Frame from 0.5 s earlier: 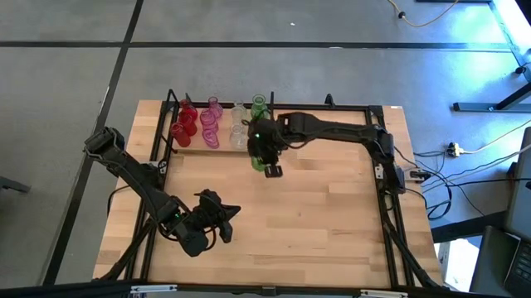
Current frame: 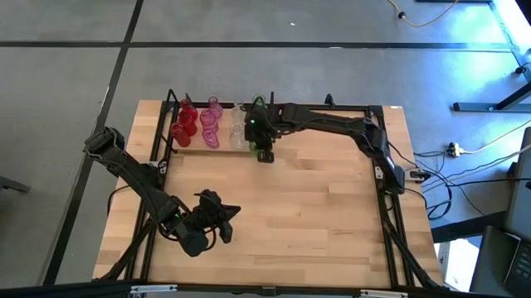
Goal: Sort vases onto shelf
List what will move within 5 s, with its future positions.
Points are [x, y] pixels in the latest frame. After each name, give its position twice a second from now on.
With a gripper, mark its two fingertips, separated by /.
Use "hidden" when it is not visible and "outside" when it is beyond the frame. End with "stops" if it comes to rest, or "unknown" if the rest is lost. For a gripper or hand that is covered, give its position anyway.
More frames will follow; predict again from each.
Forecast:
robot's left gripper: [241, 208]/[241, 208] [241, 208]/[241, 208] [241, 207]/[241, 207] [241, 207]/[241, 207] [241, 208]/[241, 208] [234, 198]/[234, 198] [188, 148]/[188, 148] [172, 122]/[172, 122] [173, 129]/[173, 129] [179, 149]/[179, 149] [191, 155]/[191, 155]
robot's right gripper: [255, 148]/[255, 144] [256, 141]/[257, 138] [257, 140]/[258, 136] [257, 140]/[259, 133] [257, 135]/[259, 128] [257, 130]/[259, 123] [293, 109]/[295, 99] [320, 118]/[322, 110] [332, 109]/[332, 108] [338, 115]/[338, 115] [334, 126]/[334, 126]

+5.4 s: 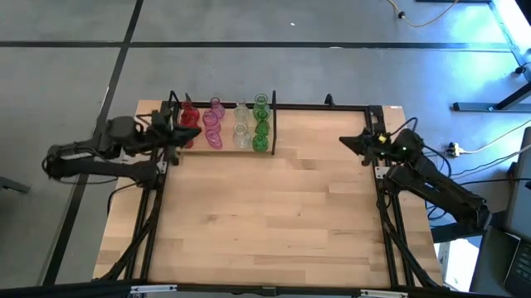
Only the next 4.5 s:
robot's left gripper: [203, 132]/[203, 132] [190, 127]/[190, 127] [200, 145]/[200, 145] [210, 160]/[210, 160] [213, 170]/[213, 170] stops
robot's right gripper: [340, 137]/[340, 137] [333, 147]/[333, 147] stops

